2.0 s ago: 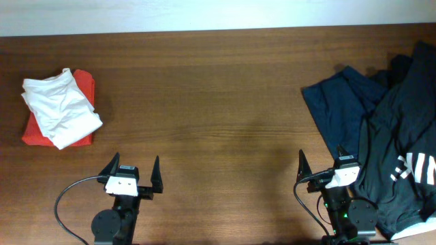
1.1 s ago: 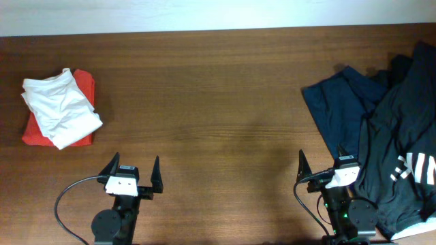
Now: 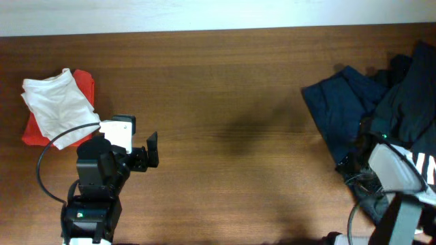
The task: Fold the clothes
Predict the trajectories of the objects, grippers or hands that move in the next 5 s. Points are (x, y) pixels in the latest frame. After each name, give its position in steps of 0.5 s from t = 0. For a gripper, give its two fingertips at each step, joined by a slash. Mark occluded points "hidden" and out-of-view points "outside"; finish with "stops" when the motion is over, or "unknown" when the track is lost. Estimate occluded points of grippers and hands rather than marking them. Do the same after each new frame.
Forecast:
dark green Nike T-shirt: (405, 144) (375, 131) (346, 117) (313, 129) (315, 131) (244, 99) (240, 99) (223, 99) (214, 102) (196, 111) (196, 111)
navy blue garment: (368, 129) (371, 133) (375, 136) (375, 136) (372, 136) (368, 137) (367, 137) (363, 137) (363, 137) (375, 142) (394, 158)
robot's left gripper: (117, 131)/(154, 134) (117, 131)/(154, 134) (117, 131)/(155, 134) (139, 132)/(171, 137) (221, 149)/(221, 149) (120, 58)/(120, 58) (200, 139)/(224, 131) (129, 153)/(154, 134) (181, 151)/(181, 151) (99, 152)/(99, 152) (99, 152)/(99, 152)
robot's right gripper: (349, 175)/(377, 195) (368, 158)/(368, 158) (232, 127)/(232, 127) (255, 120)/(287, 119) (327, 121)/(359, 137) (334, 123)/(368, 138) (334, 124)/(368, 138) (336, 123)/(370, 137) (336, 124)/(370, 137) (296, 125)/(298, 126) (382, 119)/(385, 122)

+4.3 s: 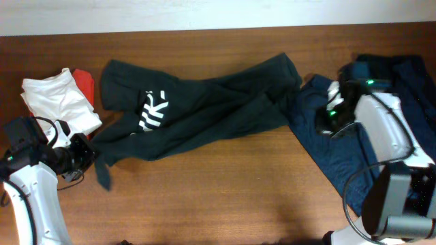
dark green Nike T-shirt: (196, 111) (196, 111) (196, 111) (196, 111) (197, 105) (202, 98) (209, 70) (204, 34) (232, 106) (235, 120) (235, 114)
navy blue garment: (367, 135) (387, 152) (392, 158) stops
robot's left gripper: (98, 152)/(98, 152) (99, 152)/(99, 152) (99, 152)/(99, 152) (99, 152)/(99, 152) (99, 152)/(99, 152) (85, 104)/(85, 104) (50, 29)/(50, 29) outside (138, 171)/(138, 171) (134, 150)/(134, 150) (144, 128)/(162, 119)
robot's right gripper: (320, 133)/(323, 134) (318, 108)/(320, 109) (325, 98)/(343, 107) (254, 108)/(267, 112) (259, 103)/(259, 103) (346, 82)/(346, 82) (375, 37)/(376, 37) outside (361, 154)/(361, 154) (354, 156)/(354, 156) (336, 112)/(355, 122)

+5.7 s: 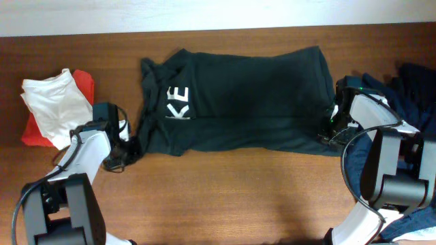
dark green Nike T-shirt: (236, 105) (233, 108) (231, 110) (228, 111) (228, 112) (228, 112) (228, 112) (228, 112) (228, 112) (216, 118) (214, 121)
robot's left gripper: (135, 158)/(135, 158) (106, 147)/(126, 141) (150, 154)/(163, 152) (142, 111)/(142, 111) (123, 132)/(139, 123) (156, 156)/(170, 151) (158, 159)/(170, 156) (186, 115)/(186, 115) (128, 141)/(145, 133) (114, 169)/(130, 157) (113, 172)/(130, 159)
robot's right gripper: (325, 144)/(330, 145) (329, 149)/(334, 151) (329, 149)/(334, 151) (329, 149)/(334, 151) (328, 149)/(334, 151) (328, 151)/(333, 152) (328, 151)/(333, 152) (328, 151)/(333, 152) (325, 151)/(330, 152) (323, 162)/(330, 165) (311, 154)/(321, 157)

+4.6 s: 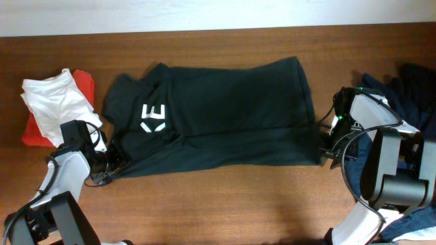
dark green Nike T-shirt: (214, 120) (214, 121) (216, 132) (217, 136) (217, 138) (217, 141) (218, 144) (218, 144) (218, 144) (218, 145) (221, 147)
robot's left gripper: (113, 170)/(130, 158) (113, 172)/(129, 159) (107, 182)/(122, 172) (105, 169)/(122, 157) (105, 169)/(122, 157) (113, 143)/(131, 134) (129, 178)/(147, 169) (113, 88)/(137, 83) (150, 91)/(160, 88) (150, 100)/(150, 100) (148, 108)/(148, 108)
robot's right gripper: (322, 165)/(330, 168) (311, 157)/(319, 160) (327, 167)/(339, 172) (308, 151)/(316, 155) (311, 135)/(311, 135) (312, 136)/(323, 141) (312, 180)/(323, 185) (318, 130)/(337, 136) (318, 130)/(338, 136) (312, 79)/(331, 84) (299, 84)/(311, 87)

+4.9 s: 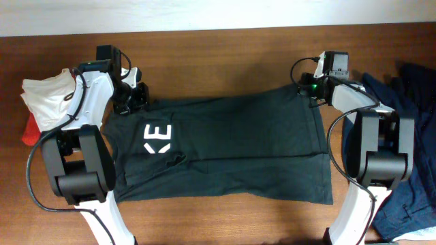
dark green Nike T-shirt: (221, 147) (221, 149) (221, 157) (221, 169) (221, 169) (220, 170) (219, 170) (219, 170) (219, 169) (219, 165) (215, 163)
robot's left gripper: (148, 108)/(148, 108) (148, 108)/(148, 108) (144, 143)/(144, 143) (141, 178)/(153, 174) (146, 170)/(146, 169) (140, 182)/(140, 182) (138, 163)/(139, 163) (129, 177)/(145, 172) (126, 179)/(143, 170) (117, 180)/(146, 166) (109, 168)/(140, 153)
robot's right gripper: (298, 84)/(312, 87) (304, 93)/(304, 94) (333, 137)/(333, 138) (331, 159)/(342, 162) (330, 157)/(341, 160) (330, 157)/(341, 160) (330, 157)/(342, 160) (322, 158)/(338, 163) (325, 164)/(332, 166) (327, 155)/(330, 155) (318, 140)/(319, 140)

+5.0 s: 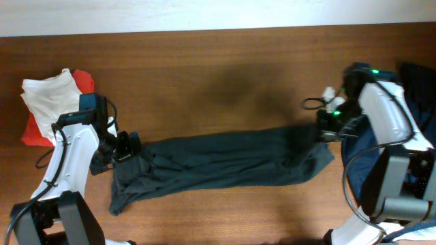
dark green Nike T-shirt: (215, 163) (196, 166) (196, 166) (196, 167) (196, 167) (196, 167) (195, 167) (194, 166) (187, 164) (175, 162) (163, 159)
robot's left gripper: (109, 168)/(140, 153) (109, 168)/(140, 153) (109, 168)/(140, 153) (109, 168)/(140, 153) (109, 168)/(140, 153) (109, 168)/(140, 153) (109, 168)/(140, 154) (109, 168)/(140, 154) (109, 168)/(140, 154) (116, 183)/(145, 171) (104, 156)/(105, 156)
robot's right gripper: (318, 140)/(319, 140) (237, 160)/(238, 159) (253, 159)/(267, 156) (225, 161)/(238, 155) (221, 145)/(230, 143) (229, 146)/(229, 146) (220, 144)/(233, 140) (228, 167)/(228, 167) (209, 158)/(218, 154) (250, 148)/(273, 145) (286, 134)/(309, 135)

